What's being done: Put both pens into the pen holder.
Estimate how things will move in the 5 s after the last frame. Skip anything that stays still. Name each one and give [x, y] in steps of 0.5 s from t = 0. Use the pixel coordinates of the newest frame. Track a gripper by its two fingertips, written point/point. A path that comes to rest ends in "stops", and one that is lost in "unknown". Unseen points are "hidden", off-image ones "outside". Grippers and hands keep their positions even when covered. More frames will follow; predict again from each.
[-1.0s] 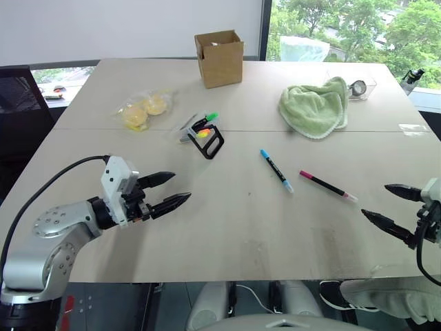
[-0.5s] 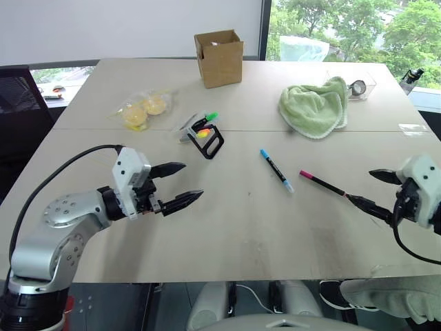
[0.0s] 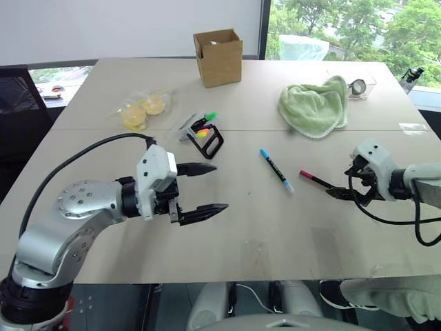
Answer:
black pen with pink cap: [329, 186] [329, 186] [306, 179] [287, 179] [281, 178] [274, 176] [264, 165] [250, 148] [225, 134] [212, 119] hidden
left gripper: [217, 168]/[229, 205] [218, 174]/[231, 210] [231, 163]/[247, 188] [245, 151]/[262, 162] [252, 154]/[266, 162] [259, 156]/[271, 161] [258, 149]/[263, 152] [249, 135]/[253, 139] [236, 117]/[240, 123] [227, 101]/[231, 108] [210, 116]/[215, 124]
right gripper: [345, 172]/[326, 190] [319, 176]/[313, 182] [294, 168]/[292, 173] [275, 166]/[274, 170] [270, 165]/[269, 169] [266, 163]/[265, 168] [276, 159]/[271, 173] [296, 153]/[286, 180] [318, 134]/[301, 172] [319, 127]/[301, 165] [316, 129]/[297, 166]

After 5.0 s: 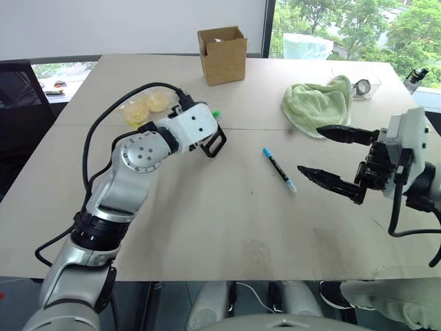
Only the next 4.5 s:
black pen with blue cap: [277, 171] [277, 171] [277, 171] [270, 165] [253, 165] [229, 147] [209, 115] [204, 108] [205, 112] hidden
left gripper: [210, 116]/[215, 124] [220, 140]/[240, 168] [219, 161]/[241, 183] [228, 159]/[248, 165] [248, 144]/[256, 144] [235, 131]/[240, 134] [225, 95]/[230, 99] [221, 87]/[225, 92] [220, 88]/[233, 100] [216, 85]/[240, 106]
right gripper: [316, 129]/[297, 166] [291, 149]/[271, 169] [283, 175]/[278, 179] [275, 171]/[272, 174] [260, 173]/[257, 178] [294, 151]/[282, 175] [308, 141]/[293, 174] [309, 139]/[294, 173] stops

